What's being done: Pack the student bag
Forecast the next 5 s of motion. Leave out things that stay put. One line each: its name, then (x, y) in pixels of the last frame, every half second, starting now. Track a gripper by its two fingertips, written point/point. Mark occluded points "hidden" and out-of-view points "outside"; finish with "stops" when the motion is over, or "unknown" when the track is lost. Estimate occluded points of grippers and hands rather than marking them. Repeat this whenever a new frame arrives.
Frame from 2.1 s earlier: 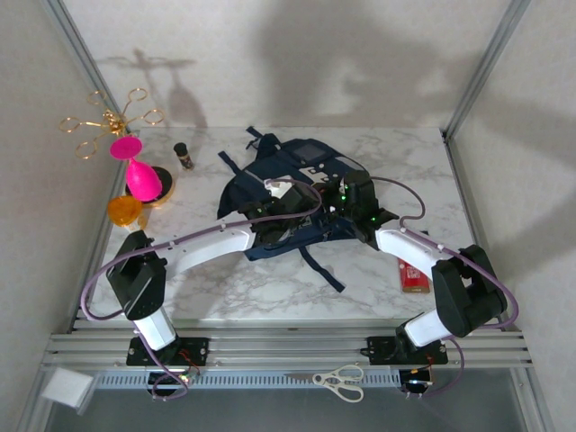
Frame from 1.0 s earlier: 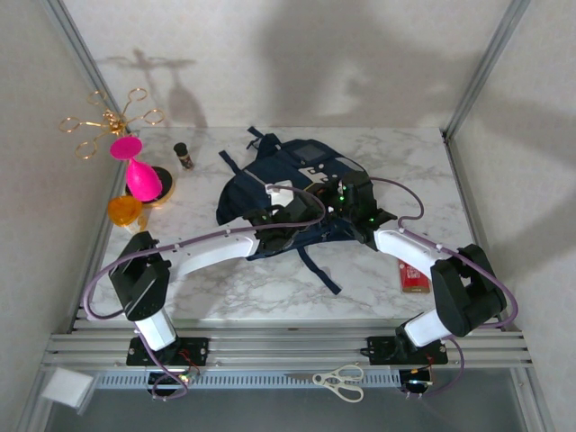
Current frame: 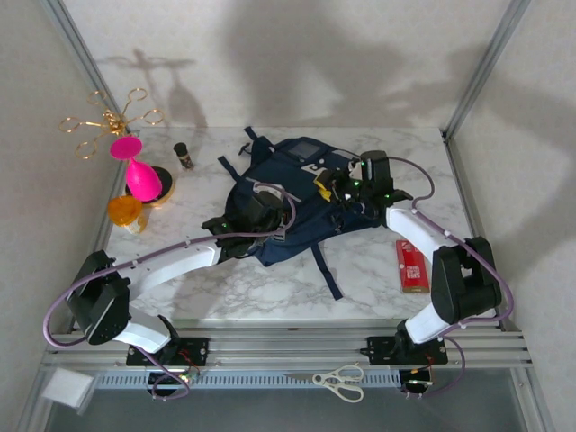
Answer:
navy blue backpack: (299, 198) (298, 197) (304, 200) (310, 202) (313, 201) (311, 201) (311, 201) (310, 200) (313, 198) (315, 194) (315, 193)
robot's left gripper: (282, 217)/(282, 217) (288, 222)/(289, 222) (286, 223)/(286, 223) (301, 230)/(301, 230) (303, 232)/(303, 232) (302, 231)/(302, 231) (301, 228)/(301, 228) (298, 226)/(298, 226) stops
robot's right gripper: (315, 181)/(318, 188) (302, 201)/(307, 212) (314, 206)/(314, 206) (346, 184)/(353, 193) (329, 213)/(339, 229) (320, 211)/(327, 225) (318, 205)/(327, 221) (322, 213)/(325, 218) (341, 205)/(341, 205) (353, 177)/(360, 187) (315, 198)/(321, 205)

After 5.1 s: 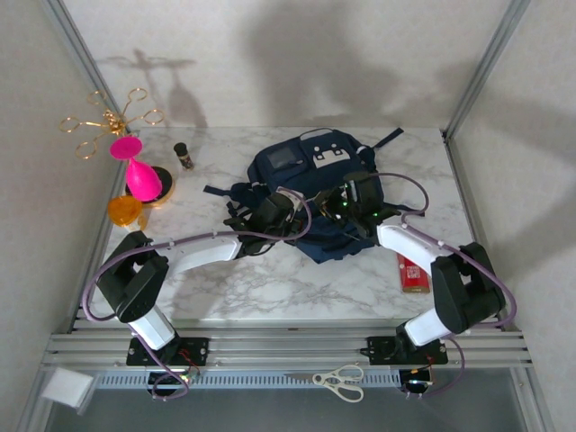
flat red box: (412, 266) (412, 266) (412, 266) (412, 266) (412, 265) (410, 264) (407, 263) (408, 264) (409, 265) (406, 265) (385, 264)
robot's left gripper: (298, 222)/(299, 223) (269, 208)/(269, 208) (266, 207)/(266, 207) (247, 219)/(259, 217) (289, 243)/(304, 241) (313, 249)/(328, 247) (344, 242)/(359, 243) (355, 241)/(371, 244) (362, 254)/(378, 256) stops
robot's right gripper: (315, 201)/(318, 205) (303, 192)/(304, 193) (304, 198)/(305, 199) (335, 190)/(353, 203) (420, 232)/(438, 260) (395, 250)/(411, 277) (411, 242)/(424, 271) (403, 227)/(419, 248) (417, 222)/(434, 246) (405, 240)/(422, 264) (385, 245)/(400, 268)

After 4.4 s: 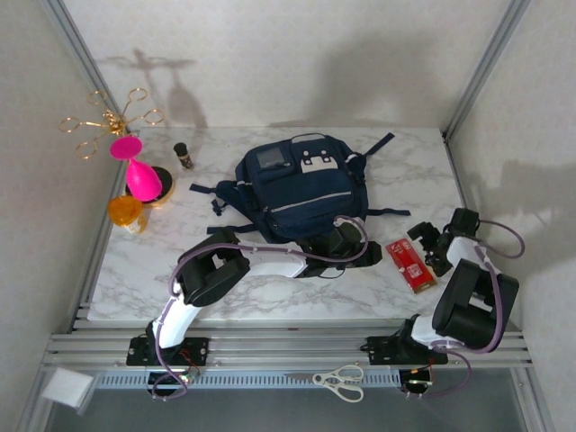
flat red box: (410, 266) (390, 264) (376, 263) (373, 263) (370, 262) (370, 258) (379, 237) (369, 220) (368, 217) (364, 217) (349, 215)
robot's left gripper: (364, 255)/(379, 253) (362, 259)/(376, 256) (362, 259)/(370, 258) (361, 259)/(366, 258) (360, 258)/(363, 258) (359, 257)/(362, 256) (349, 257)/(356, 256) (299, 199)/(318, 207) (290, 206)/(306, 220) (298, 198)/(301, 200) (317, 186)/(318, 187)
robot's right gripper: (413, 237)/(430, 262) (381, 244)/(396, 267) (384, 254)/(396, 269) (374, 256)/(385, 269) (375, 254)/(382, 264) (376, 256)/(378, 258) (386, 241)/(386, 242) (378, 220)/(379, 220) (378, 217)/(378, 218) (377, 218)/(377, 218) (360, 212)/(361, 212)

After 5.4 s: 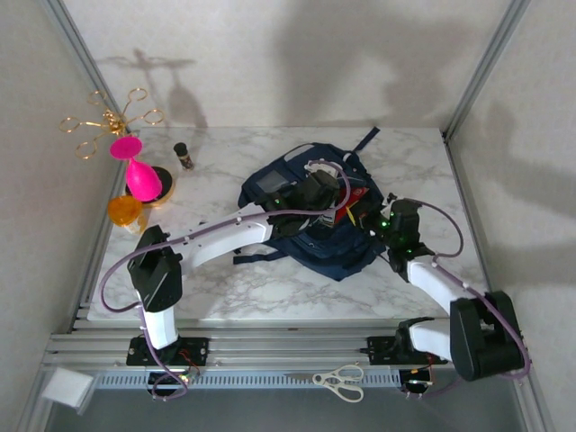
navy blue backpack: (313, 209) (304, 207) (294, 204) (294, 204) (295, 204) (295, 204) (295, 202) (305, 195) (304, 195) (302, 196) (293, 196)
flat red box: (343, 206) (331, 199) (319, 192) hidden hidden hidden hidden hidden hidden hidden hidden
robot's left gripper: (329, 198)/(330, 199) (317, 198)/(319, 198) (312, 192)/(313, 191) (299, 207)/(313, 205) (254, 215)/(267, 209) (256, 219)/(266, 211) (255, 221)/(263, 214) (261, 211)/(269, 204) (291, 226)/(297, 218) (292, 214)/(292, 214) (269, 206)/(269, 205)
robot's right gripper: (349, 207)/(349, 207) (319, 194)/(320, 196) (332, 197)/(339, 207) (343, 205)/(356, 213) (285, 240)/(299, 243) (286, 242)/(294, 243) (293, 240)/(293, 240) (311, 236)/(311, 236) (307, 236)/(308, 236) (317, 232)/(318, 232) (335, 216)/(335, 216)

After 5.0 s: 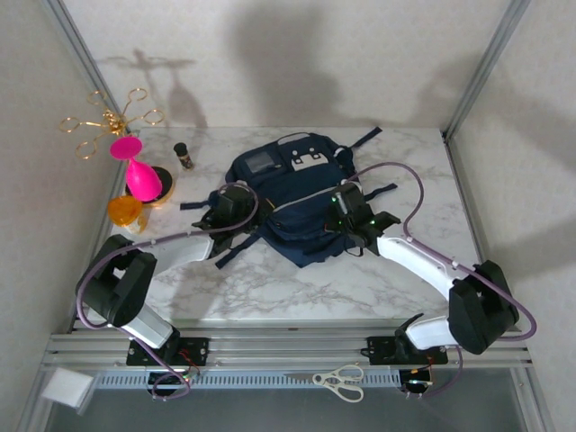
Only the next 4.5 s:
navy blue backpack: (293, 196) (290, 194) (290, 194) (289, 193) (282, 192) (277, 191) stops
robot's left gripper: (268, 205)/(269, 205) (262, 213)/(272, 201) (285, 222)/(291, 209) (275, 214)/(275, 214) (248, 206)/(248, 206) (247, 200)/(247, 200) (235, 200)/(240, 196) (215, 203)/(237, 190) (140, 236)/(170, 220) (161, 216)/(192, 209)
robot's right gripper: (335, 215)/(335, 215) (328, 213)/(328, 213) (327, 214)/(327, 214) (333, 211)/(334, 211) (326, 205)/(327, 205) (323, 198)/(326, 198) (345, 189)/(352, 190) (344, 186)/(368, 188) (400, 203)/(430, 214) (386, 208)/(416, 212)

